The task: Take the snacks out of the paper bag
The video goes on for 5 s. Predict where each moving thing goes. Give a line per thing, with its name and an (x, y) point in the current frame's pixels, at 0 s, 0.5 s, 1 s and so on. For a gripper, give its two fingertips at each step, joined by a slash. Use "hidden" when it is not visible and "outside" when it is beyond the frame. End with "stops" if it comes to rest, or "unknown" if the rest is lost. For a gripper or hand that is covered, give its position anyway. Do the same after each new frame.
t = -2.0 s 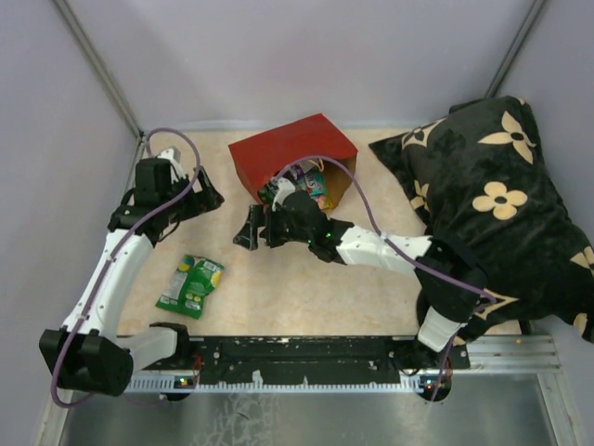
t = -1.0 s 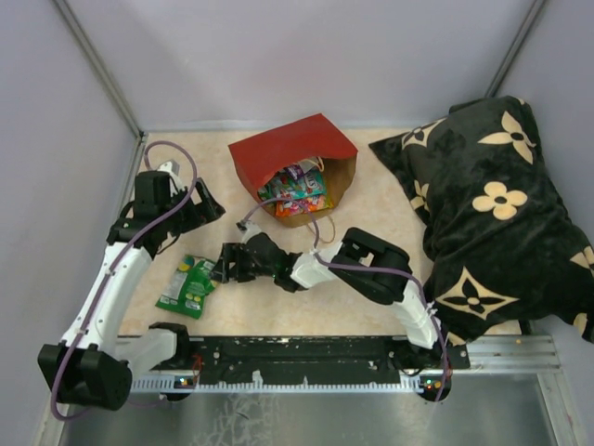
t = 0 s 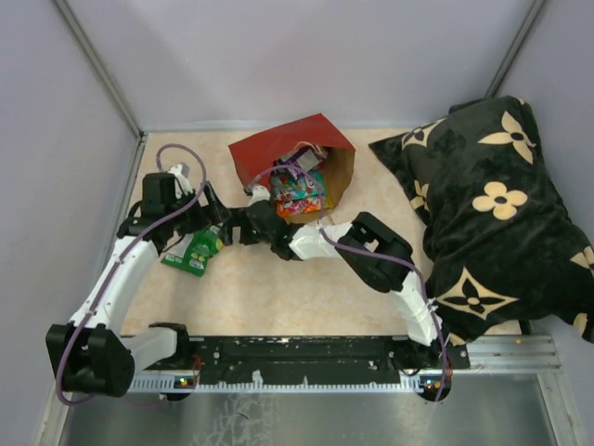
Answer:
green snack packet: (195, 248) (195, 248) (195, 248) (198, 248) (195, 230) (187, 217) (183, 215) (184, 201) (178, 180) (168, 168) (167, 168)
robot's left gripper: (201, 222)/(227, 213) (192, 236)/(217, 224) (178, 233)/(205, 220) (200, 262)/(222, 247) (213, 237)/(236, 224) (185, 219)/(210, 205) (165, 213)/(188, 200) (177, 213)/(198, 200) (170, 184)/(191, 171) (156, 175)/(179, 162) (177, 127)/(207, 118)
robot's right gripper: (218, 235)/(244, 231) (259, 269)/(285, 260) (284, 253)/(309, 245) (294, 256)/(319, 249) (288, 248)/(315, 241) (299, 259)/(326, 251) (297, 265)/(323, 255) (302, 268)/(328, 257) (302, 273)/(328, 261) (298, 275)/(323, 263) (312, 209)/(327, 220)

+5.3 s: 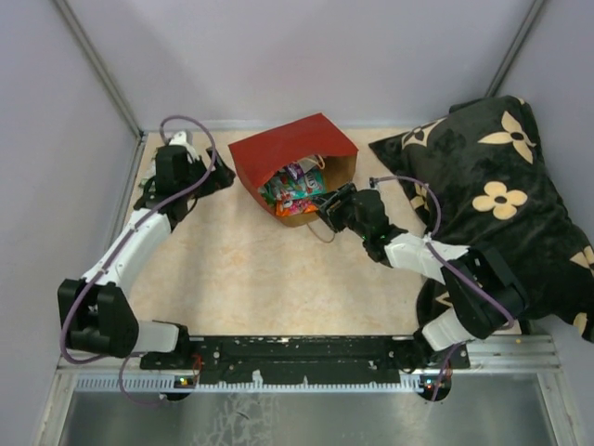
teal candy packet: (298, 188) (295, 188) (297, 194) (286, 212) (242, 240) (198, 268) (187, 274) (187, 274) (187, 271) (187, 262) (186, 253)
purple snack packet: (301, 171) (301, 171) (302, 173) (305, 177) (309, 180) (313, 183) stops
robot's left gripper: (207, 182)/(234, 173) (224, 186)/(248, 179) (233, 204)/(254, 201) (219, 199)/(244, 197) (182, 202)/(207, 191) (161, 191)/(187, 176) (208, 239)/(235, 229) (185, 264)/(214, 246) (156, 281)/(181, 261) (179, 278)/(201, 261) (180, 270)/(203, 257)
robot's right gripper: (310, 199)/(317, 210) (297, 196)/(303, 208) (292, 199)/(292, 199) (330, 209)/(330, 209) (283, 254)/(283, 254) (211, 264)/(215, 262) (283, 287)/(312, 276) (303, 277)/(333, 267) (316, 287)/(345, 275) (318, 292)/(346, 279) (320, 294)/(347, 280)

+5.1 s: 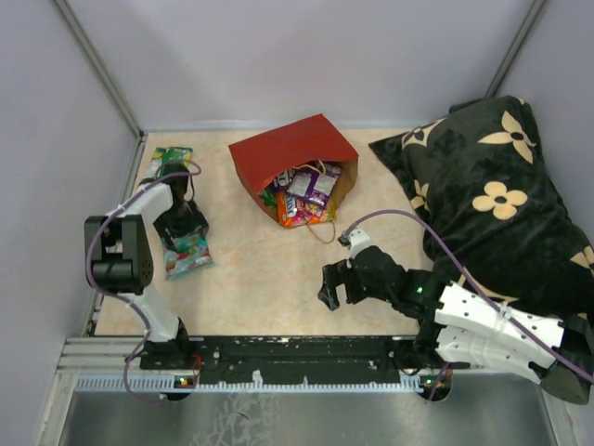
teal candy packet: (186, 251) (169, 221) (160, 218) (159, 218) (159, 218) (161, 213) (163, 207) (157, 215) (153, 220) (153, 220) hidden
robot's left gripper: (177, 253)/(201, 240) (156, 224)/(183, 216) (144, 209)/(171, 206) (150, 202)/(178, 203) (151, 190)/(182, 186) (157, 222)/(183, 210) (166, 209)/(191, 205) (151, 221)/(180, 221) (143, 216)/(174, 216) (194, 200)/(223, 203) (218, 218)/(240, 223)
robot's right gripper: (320, 294)/(347, 281) (320, 296)/(347, 282) (321, 297)/(349, 283) (319, 297)/(347, 283) (321, 297)/(349, 283) (321, 299)/(348, 284) (307, 294)/(334, 279) (304, 295)/(330, 280) (301, 286)/(327, 273) (331, 216)/(346, 226) (336, 223)/(345, 230)

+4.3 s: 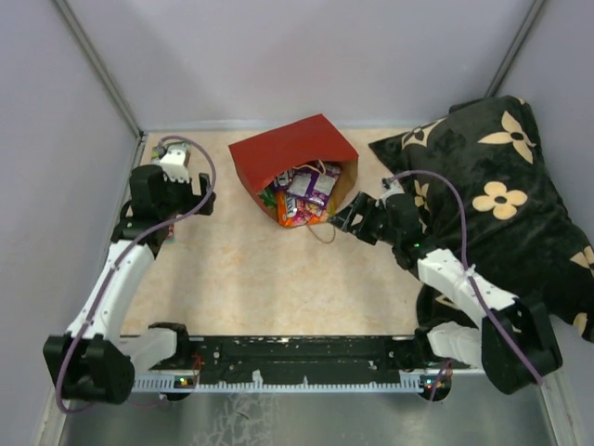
orange candy packet: (304, 206) (304, 206) (304, 206) (311, 212) (318, 233) (285, 252) (212, 249) (196, 243) (198, 236) (191, 230) (193, 226)
purple snack packet: (314, 184) (314, 184) (314, 184) (313, 190) (310, 204) (309, 211) stops
robot's left gripper: (183, 191)/(214, 195) (213, 214)/(237, 219) (225, 220)/(244, 228) (229, 222)/(246, 230) (227, 222)/(245, 230) (195, 196)/(221, 188) (132, 190)/(163, 169) (146, 216)/(176, 196) (155, 208)/(184, 189) (157, 208)/(187, 190) (162, 212)/(192, 195)
robot's right gripper: (329, 220)/(347, 228) (336, 219)/(346, 227) (324, 212)/(332, 218) (324, 220)/(326, 220) (340, 221)/(342, 221) (259, 255)/(260, 254) (191, 243)/(194, 241) (211, 245)/(235, 226) (186, 281)/(210, 264) (198, 246)/(222, 235) (191, 259)/(218, 242)

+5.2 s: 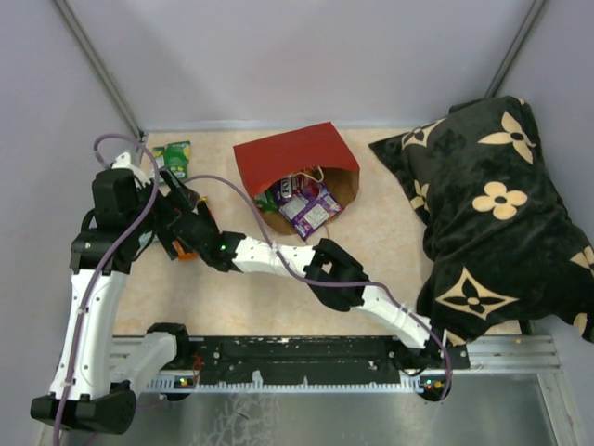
orange candy packet: (192, 229) (192, 230) (192, 231) (202, 224) (209, 219) stops
red paper bag: (298, 176) (298, 176) (298, 176) (298, 176) (298, 176) (298, 176) (298, 176) (298, 176) (298, 176) (299, 178) (309, 180)
robot's left gripper: (168, 210)/(197, 195) (162, 198)/(191, 183) (166, 199)/(195, 184) (168, 202)/(197, 187) (170, 203)/(199, 189) (169, 204)/(198, 189) (180, 189)/(207, 174) (212, 186)/(233, 173) (237, 181)/(252, 171) (241, 172)/(250, 165) (260, 164)/(260, 164)
robot's right gripper: (169, 242)/(196, 224) (182, 230)/(209, 215) (187, 241)/(212, 224) (197, 229)/(225, 219) (203, 222)/(232, 216) (205, 236)/(235, 230) (238, 240)/(271, 228) (360, 127)/(389, 134) (341, 154)/(356, 157) (348, 167)/(350, 168) (364, 169)/(364, 169)

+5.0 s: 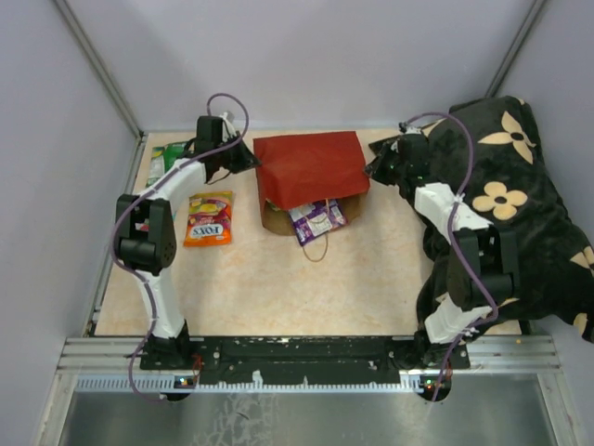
purple snack packet: (316, 218) (323, 215) (324, 215) (324, 215) (324, 215) (324, 215) (324, 215) (310, 202) stops
red paper bag: (310, 180) (324, 176) (326, 175) (326, 175) (326, 175) (326, 175) (328, 174) (326, 167) stops
robot's left gripper: (261, 163)/(261, 163) (287, 147)/(288, 147) (245, 181)/(264, 182) (264, 248)/(284, 252) (279, 234)/(299, 235) (269, 212)/(288, 210) (271, 177)/(287, 173) (260, 166)/(278, 161) (272, 202)/(285, 198) (280, 199)/(290, 192) (278, 179)/(288, 172)
robot's right gripper: (365, 170)/(365, 170) (381, 178)/(386, 181) (383, 169)/(408, 181) (390, 175)/(416, 187) (390, 178)/(416, 190) (389, 178)/(415, 190) (388, 179)/(413, 190) (387, 179)/(413, 190) (385, 178)/(411, 188) (390, 178)/(416, 188) (392, 180)/(419, 191)

